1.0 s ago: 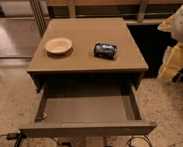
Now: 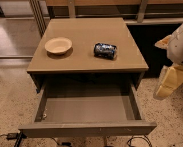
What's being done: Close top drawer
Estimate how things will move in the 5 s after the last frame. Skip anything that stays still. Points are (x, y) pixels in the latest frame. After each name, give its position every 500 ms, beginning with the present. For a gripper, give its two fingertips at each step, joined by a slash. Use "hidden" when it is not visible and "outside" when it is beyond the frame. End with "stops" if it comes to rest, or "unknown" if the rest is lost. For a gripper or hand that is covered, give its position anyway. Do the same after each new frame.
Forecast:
robot gripper with yellow fingers: (155, 45)/(156, 97) (148, 68)/(148, 101) (142, 92)/(142, 99) (141, 96)/(142, 98) (138, 105)/(138, 108) (131, 120)/(132, 123) (121, 135)/(122, 138) (112, 139)/(113, 142) (104, 138)/(105, 142) (104, 138)/(105, 141) (104, 135)/(105, 144)

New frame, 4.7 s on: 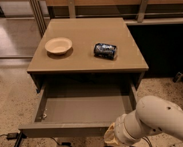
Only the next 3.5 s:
grey top drawer: (88, 107) (88, 107) (88, 103) (88, 97) (88, 91) (88, 87) (88, 84) (88, 82)
robot gripper with yellow fingers: (104, 138)/(105, 141) (104, 133)/(105, 146) (104, 125)/(105, 141) (103, 116)/(103, 133) (102, 107)/(102, 124) (102, 104)/(103, 116) (103, 102)/(104, 107) (104, 100)/(104, 102)

